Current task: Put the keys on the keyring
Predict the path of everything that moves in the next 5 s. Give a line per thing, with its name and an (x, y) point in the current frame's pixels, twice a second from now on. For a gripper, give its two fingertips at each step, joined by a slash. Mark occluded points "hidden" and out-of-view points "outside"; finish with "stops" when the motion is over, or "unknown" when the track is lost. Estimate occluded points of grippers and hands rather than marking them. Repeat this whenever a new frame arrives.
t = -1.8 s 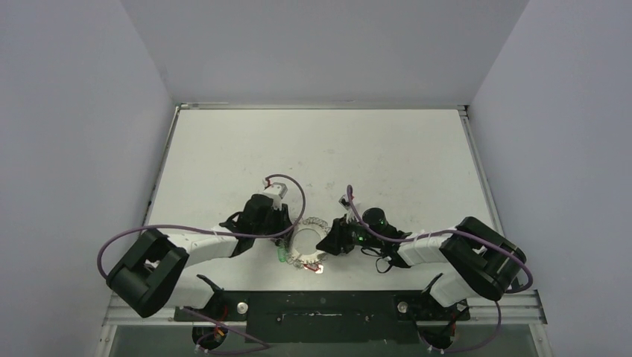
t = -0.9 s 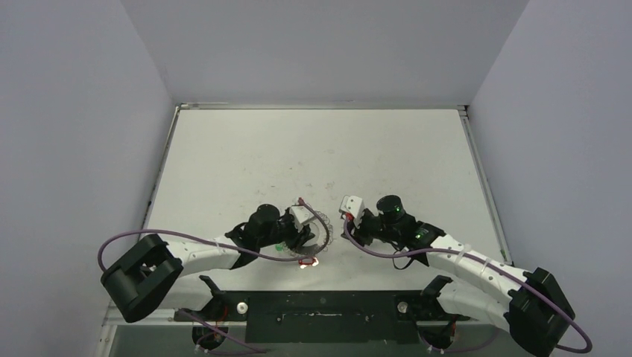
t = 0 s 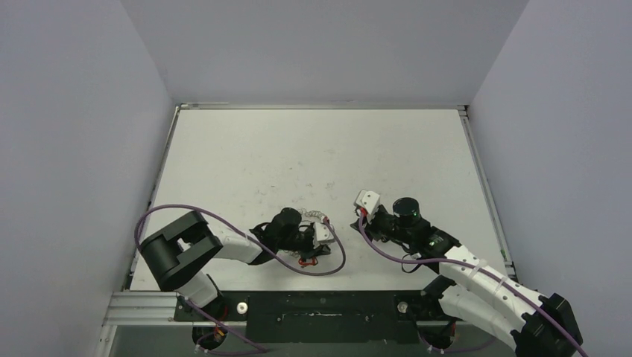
large metal keyring disc: (310, 234) (307, 230) (303, 229) (297, 232) (293, 235) stops
key with red tag: (308, 261) (298, 264) (293, 265) (289, 266) (285, 268) stops
robot's left gripper: (330, 250)/(330, 252) (306, 251)/(307, 253) (294, 238)/(296, 239) (274, 223)/(285, 228) (268, 225)/(282, 228) (275, 223)/(288, 227) (281, 222)/(292, 229) stops
robot's right gripper: (351, 224)/(356, 214) (348, 225)/(353, 216) (331, 225)/(337, 218) (315, 241)/(320, 235) (291, 252)/(295, 245) (316, 246)/(317, 233) (331, 254)/(327, 243) (320, 251)/(316, 242) (312, 255)/(309, 249) (306, 247)/(305, 243) (309, 225)/(310, 218)

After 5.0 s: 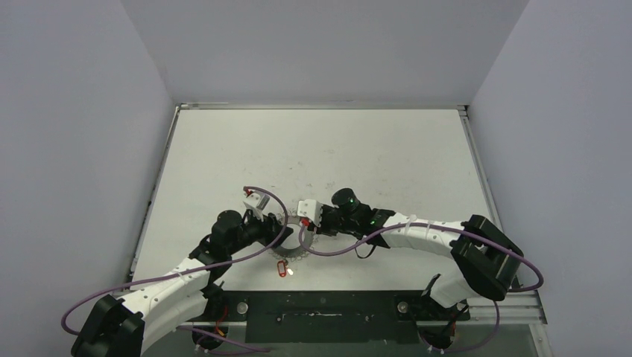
large metal keyring disc: (293, 237) (293, 236) (292, 234) (291, 232) (289, 231) (288, 231) (287, 231) (283, 232) (278, 244) stops
key with red tag: (283, 268) (283, 268) (283, 267) (283, 266) (282, 265) (282, 265) (282, 265) (272, 258) (252, 262) (246, 264) (246, 264)
robot's left gripper: (281, 222)/(292, 229) (281, 224)/(292, 230) (280, 222)/(291, 228) (279, 222)/(291, 228) (268, 222)/(283, 224) (258, 221)/(277, 221) (256, 226)/(272, 222) (264, 221)/(271, 220) (274, 208)/(278, 208) (272, 202)/(281, 204) (262, 216)/(272, 219)
robot's right gripper: (310, 226)/(310, 219) (315, 247)/(313, 239) (305, 239)/(305, 237) (302, 229)/(303, 219) (311, 205)/(327, 181) (337, 165)/(362, 159) (308, 212)/(328, 207) (301, 232)/(306, 230) (295, 267)/(307, 258) (313, 232)/(323, 214) (302, 233)/(300, 220)

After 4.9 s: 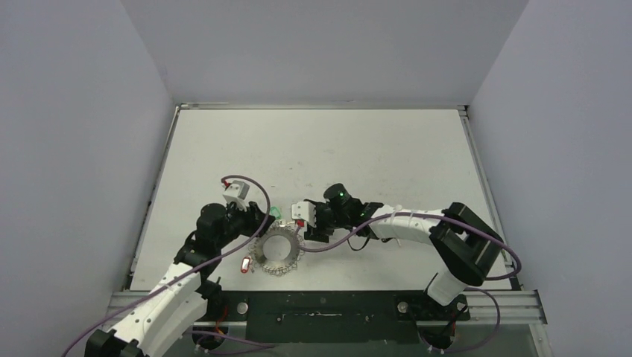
robot's left gripper: (263, 214)/(273, 217) (261, 219)/(271, 221) (262, 221)/(271, 223) (261, 220)/(271, 223) (261, 220)/(271, 222) (262, 221)/(272, 223) (265, 221)/(274, 224) (266, 221)/(275, 223) (274, 225)/(282, 230) (289, 228)/(294, 238) (295, 233)/(296, 242)
robot's right gripper: (306, 236)/(305, 218) (294, 231)/(293, 222) (295, 232)/(293, 223) (295, 236)/(293, 229) (295, 238)/(292, 230) (298, 235)/(297, 226) (295, 240)/(294, 232) (294, 243)/(293, 237) (297, 228)/(298, 221) (310, 236)/(311, 229) (312, 234)/(314, 227)

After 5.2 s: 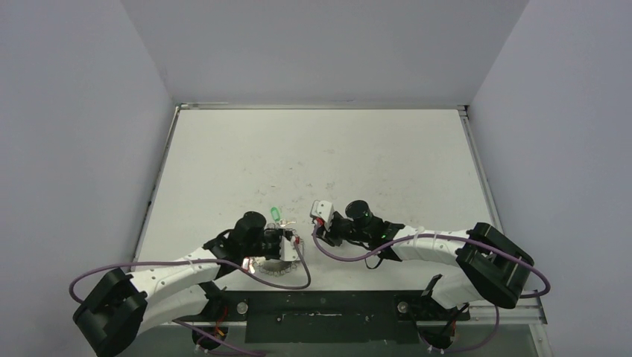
key with green tag: (275, 214) hidden hidden hidden (277, 217) (282, 227) stops
robot's left gripper: (295, 239)/(295, 246) (298, 237)/(297, 245) (298, 237)/(297, 242) (294, 236)/(293, 238) (294, 234)/(294, 236) (297, 240)/(297, 242) (299, 240)/(299, 242) (300, 239)/(300, 241) (293, 226)/(298, 236) (273, 220)/(291, 228) (271, 225)/(286, 226)
robot's right gripper: (312, 233)/(314, 227) (313, 232)/(315, 225) (315, 230)/(317, 224) (315, 231)/(317, 224) (314, 232)/(316, 225) (311, 239)/(311, 231) (302, 248)/(302, 239) (301, 242)/(301, 234) (308, 237)/(309, 226) (313, 214)/(326, 196) (325, 188)/(346, 179)

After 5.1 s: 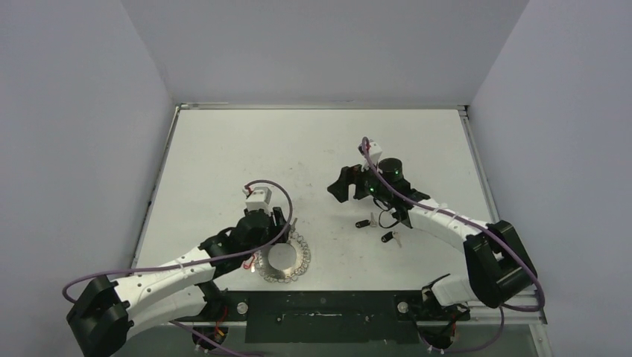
large metal keyring disc: (282, 257) (282, 257) (282, 257) (282, 257) (282, 257) (282, 257) (282, 255) (293, 248) (305, 249) (314, 250) (313, 250)
key with red tag: (249, 262) (249, 262) (249, 262) (249, 262) (249, 262) (249, 262) (252, 259) (263, 251) hidden hidden hidden
robot's left gripper: (273, 225)/(288, 225) (280, 224)/(295, 224) (268, 230)/(279, 227) (271, 230)/(279, 229) (281, 225)/(288, 225) (280, 223)/(288, 223) (279, 221)/(287, 222) (283, 217)/(290, 221) (298, 227)/(302, 235) (309, 236)/(310, 242) (305, 230)/(307, 236)
robot's right gripper: (329, 188)/(350, 179) (354, 172)/(383, 165) (347, 190)/(374, 184) (323, 228)/(341, 216) (308, 243)/(316, 237) (301, 242)/(303, 241) (303, 243)/(305, 242) (307, 229)/(308, 227) (314, 234)/(314, 231) stops

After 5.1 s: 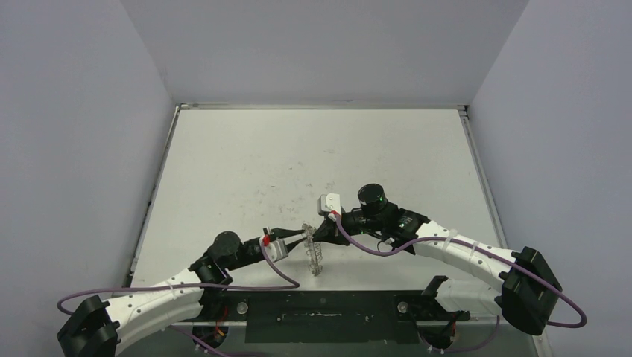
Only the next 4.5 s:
robot's right gripper: (312, 239)/(312, 236) (312, 240)/(312, 238) (312, 240)/(312, 238) (313, 241)/(313, 238) (316, 235)/(317, 217) (313, 224)/(315, 211) (324, 231)/(325, 218) (319, 241)/(317, 232) (317, 243)/(315, 237) (314, 242)/(314, 240)

